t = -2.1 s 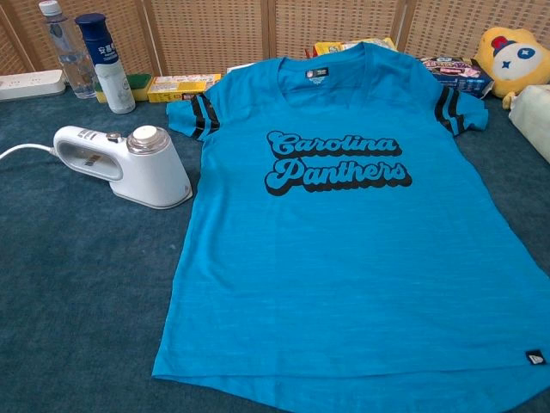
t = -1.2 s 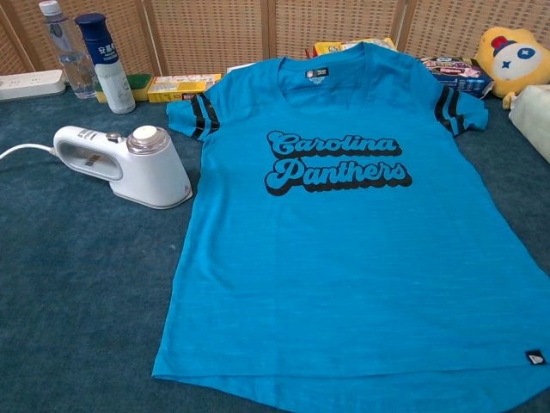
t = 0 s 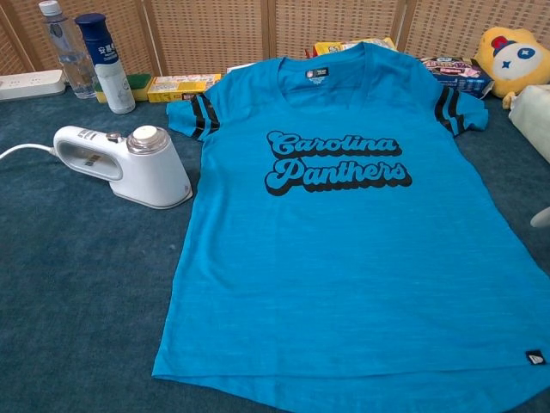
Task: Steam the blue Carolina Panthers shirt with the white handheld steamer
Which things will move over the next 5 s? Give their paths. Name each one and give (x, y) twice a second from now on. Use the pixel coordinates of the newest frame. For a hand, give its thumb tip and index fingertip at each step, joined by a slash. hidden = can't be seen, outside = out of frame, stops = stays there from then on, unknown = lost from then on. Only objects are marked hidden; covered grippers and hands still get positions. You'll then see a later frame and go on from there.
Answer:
right robot hand: (548, 305)/(532, 223) (548, 332)/(529, 251) (548, 342)/(531, 262) (548, 348)/(528, 268) (548, 346)/(503, 264) (541, 331)/(476, 247) (548, 328)/(506, 244) (548, 342)/(542, 260) (548, 347)/(519, 274) (548, 337)/(495, 270) (528, 329)/(495, 287)

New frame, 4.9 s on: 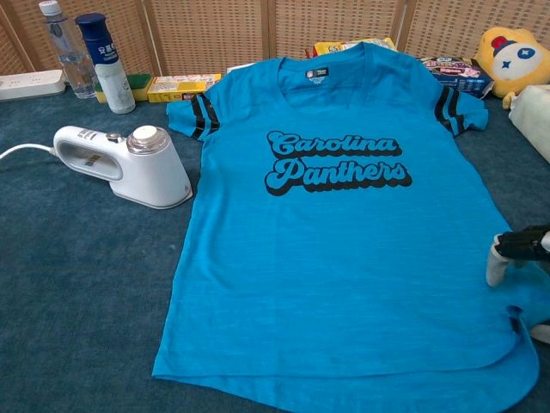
white handheld steamer: (129, 167) (129, 167) (129, 167) (129, 167) (129, 167) (129, 167) (129, 167) (129, 167) (129, 167) (134, 165) (151, 159)
left robot hand: outside outside outside outside outside outside (37, 161)/(84, 88) (75, 159)/(117, 96) (95, 163)/(133, 108) (118, 160)/(153, 114) (137, 156)/(159, 126)
right robot hand: (530, 331)/(492, 283) (519, 322)/(506, 301) (520, 323)/(507, 308) (515, 308)/(502, 306) (521, 298)/(505, 298) (525, 295)/(509, 295) (528, 293)/(511, 292) (533, 291)/(516, 288) (535, 286)/(517, 285) (542, 283)/(526, 281) (548, 278)/(536, 276)

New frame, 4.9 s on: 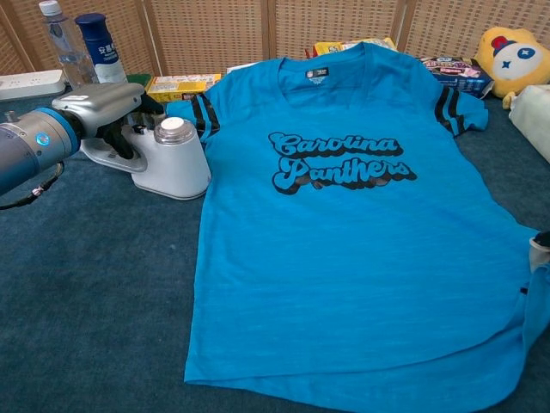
white handheld steamer: (152, 159) (146, 159) (134, 157) (135, 147) (170, 136) (253, 170) (298, 206) (313, 233) (293, 220) (273, 208) (312, 248)
left robot hand: (139, 156)/(162, 126) (129, 156)/(151, 128) (117, 153)/(135, 125) (118, 144)/(132, 112) (150, 137)/(164, 101) (230, 166)/(246, 130) (276, 195)/(294, 162) (289, 222)/(310, 188) (270, 213)/(290, 180) (251, 205)/(269, 172) (284, 235)/(306, 202)
right robot hand: (548, 279)/(535, 277) (548, 276)/(536, 274) (548, 275)/(536, 273) (548, 274)/(535, 272) (548, 270)/(531, 268) (546, 269)/(528, 268) (547, 271)/(528, 271) (548, 276)/(532, 276) (548, 278)/(531, 278) (548, 280)/(530, 279) (548, 279)/(536, 278)

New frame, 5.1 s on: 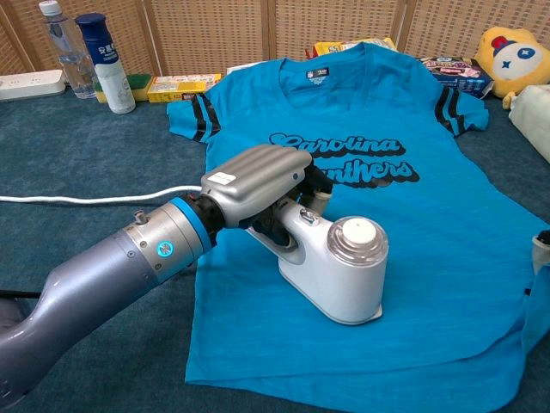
white handheld steamer: (323, 258) (295, 229) (279, 215) (295, 229) (297, 220) (286, 200) (282, 196) (283, 209) (290, 232) (294, 255) (286, 250)
left robot hand: (293, 243)/(316, 210) (268, 220)/(290, 188) (255, 209)/(275, 178) (269, 221)/(291, 189) (272, 212)/(293, 180) (266, 194)/(284, 163) (262, 190)/(278, 160) (260, 201)/(278, 170) (265, 223)/(285, 190) (265, 243)/(288, 210) (258, 236)/(280, 205)

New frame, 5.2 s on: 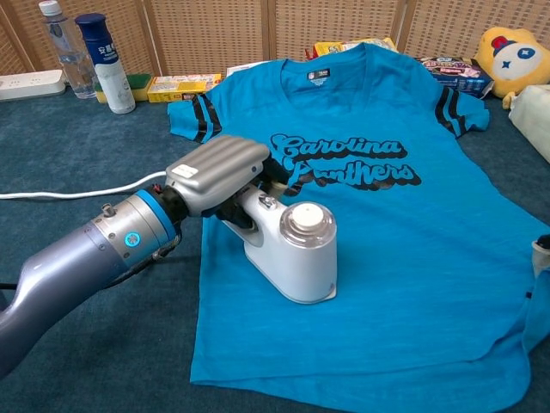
white handheld steamer: (280, 239) (259, 206) (264, 204) (280, 213) (213, 177) (168, 164) (148, 161) (148, 162) (144, 161) (136, 159) (133, 158)
left robot hand: (255, 227)/(275, 196) (239, 196)/(254, 169) (243, 194)/(258, 167) (257, 202)/(274, 172) (192, 173)/(208, 142) (151, 160)/(163, 131) (132, 157)/(142, 131) (131, 161)/(141, 134) (127, 161)/(137, 134) (120, 159)/(134, 120) (118, 157)/(146, 83)
right robot hand: (548, 282)/(537, 281) (548, 282)/(538, 281) (548, 283)/(540, 281) (548, 282)/(542, 281) (548, 285)/(538, 284) (548, 287)/(533, 286) (548, 287)/(530, 286) (546, 286)/(528, 286) (548, 287)/(530, 286) (548, 290)/(529, 283) (548, 307)/(512, 265)

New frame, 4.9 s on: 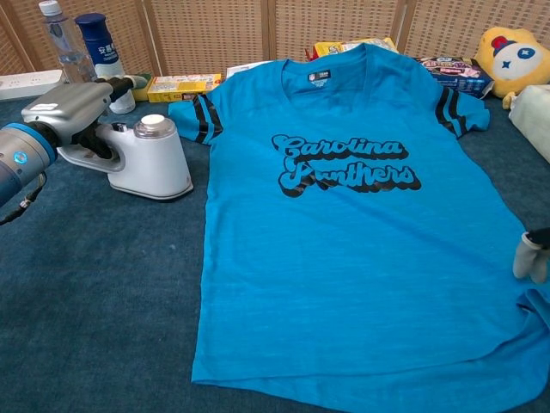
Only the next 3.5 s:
left robot hand: (118, 157)/(145, 83) (119, 160)/(147, 87) (121, 165)/(146, 99) (121, 168)/(142, 100) (119, 184)/(136, 97) (94, 184)/(111, 88) outside outside
right robot hand: (548, 306)/(518, 274) (548, 307)/(495, 235) (548, 303)/(495, 228) (548, 300)/(493, 225) (548, 296)/(497, 221) (548, 278)/(517, 202) (548, 256)/(541, 179) outside

